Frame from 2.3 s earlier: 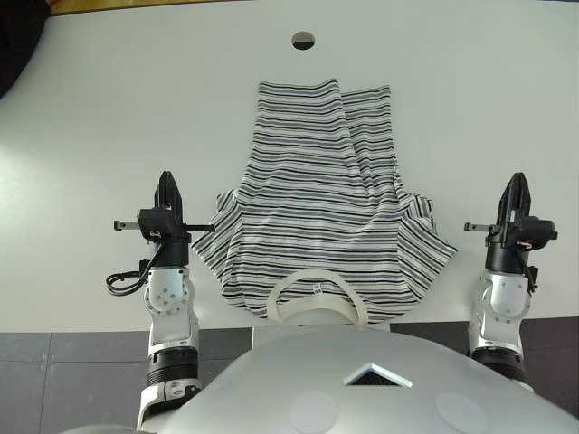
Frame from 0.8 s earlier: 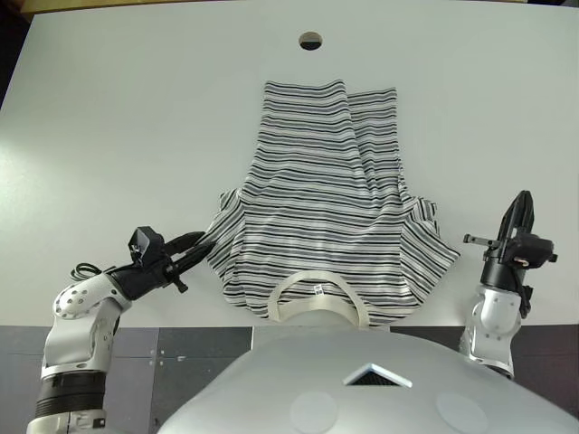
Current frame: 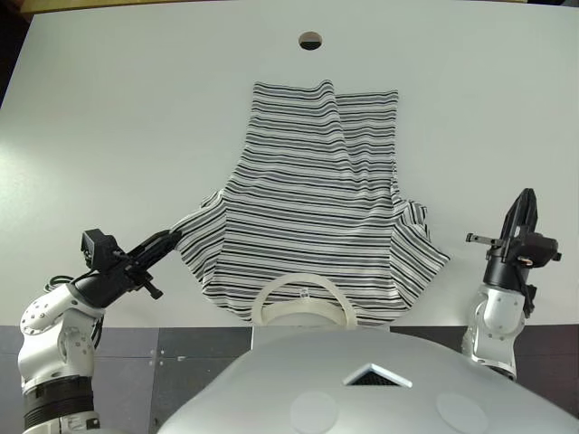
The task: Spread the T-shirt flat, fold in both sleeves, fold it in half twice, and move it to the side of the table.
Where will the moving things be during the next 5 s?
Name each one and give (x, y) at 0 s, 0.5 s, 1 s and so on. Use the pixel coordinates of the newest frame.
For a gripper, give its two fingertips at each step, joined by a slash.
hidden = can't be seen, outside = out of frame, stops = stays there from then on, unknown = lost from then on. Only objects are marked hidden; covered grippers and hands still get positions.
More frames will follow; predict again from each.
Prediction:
black and white striped T-shirt: (313, 215) (328, 211) (330, 209) (329, 208) (327, 207) (323, 204) (318, 201) (318, 201) (319, 201) (320, 201) (319, 207)
left gripper: (179, 231)/(182, 234) (261, 240)/(268, 246) (280, 234)/(287, 249) (285, 230)/(293, 244) (282, 230)/(289, 241) (269, 237)/(272, 241) (267, 239)/(270, 245) (252, 256)/(252, 274) (247, 272)/(245, 299) (263, 282)/(260, 298) (268, 297)/(265, 302)
right gripper: (532, 189)/(527, 189) (528, 186)/(524, 186) (455, 192)/(439, 196) (437, 229)/(427, 233) (419, 258)/(415, 262) (384, 250)/(380, 255) (349, 245)/(346, 255) (369, 255)/(371, 273) (372, 269)/(380, 294) (358, 283)/(365, 299) (359, 293)/(364, 298)

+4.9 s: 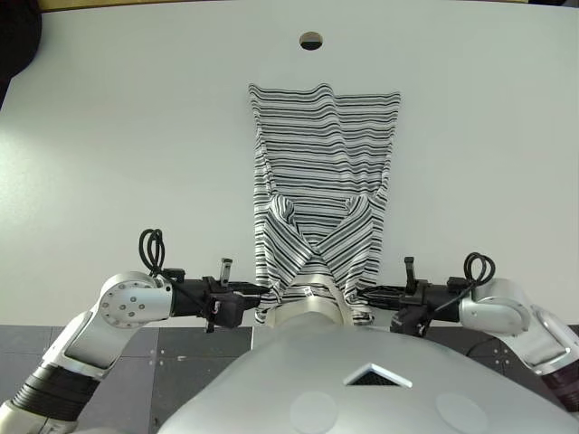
black and white striped T-shirt: (320, 201) (318, 191) (318, 171) (317, 154) (315, 151) (315, 151) (322, 152) (325, 163) (322, 180) (319, 197) (318, 203)
left gripper: (271, 289)/(268, 294) (271, 240)/(270, 245) (272, 171)/(271, 176) (255, 119)/(257, 125) (243, 88)/(251, 94) (299, 144)/(301, 148) (305, 198)/(307, 201) (278, 203)/(280, 210) (260, 207)/(262, 220) (242, 212)/(245, 230) (251, 222)/(252, 242)
right gripper: (356, 291)/(361, 297) (368, 240)/(370, 245) (374, 173)/(374, 178) (370, 112)/(368, 119) (384, 87)/(376, 95) (370, 105)/(368, 109) (388, 139)/(387, 143) (401, 165)/(401, 173) (399, 185)/(401, 199) (398, 205)/(401, 224) (371, 222)/(379, 246)

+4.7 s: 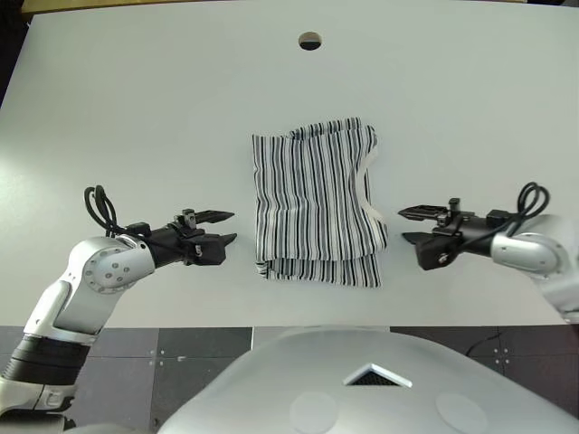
black and white striped T-shirt: (318, 203) (318, 203) (320, 209) (328, 230) (327, 198) (326, 173) (326, 173) (326, 173) (327, 173) (337, 166) (381, 158)
left gripper: (235, 213)/(238, 234) (263, 228)/(261, 248) (284, 247)/(280, 267) (279, 264)/(277, 269) (284, 190)/(283, 197) (283, 126)/(283, 134) (261, 103)/(259, 112) (305, 154)/(306, 158) (325, 167)/(327, 172) (300, 85)/(304, 89) (273, 111)/(276, 114)
right gripper: (397, 212)/(401, 234) (360, 228)/(370, 251) (354, 246)/(366, 262) (368, 271)/(372, 276) (369, 218)/(371, 228) (375, 172)/(373, 184) (397, 149)/(393, 157) (396, 107)/(394, 111) (333, 193)/(332, 197) (356, 190)/(355, 194) (391, 176)/(390, 180)

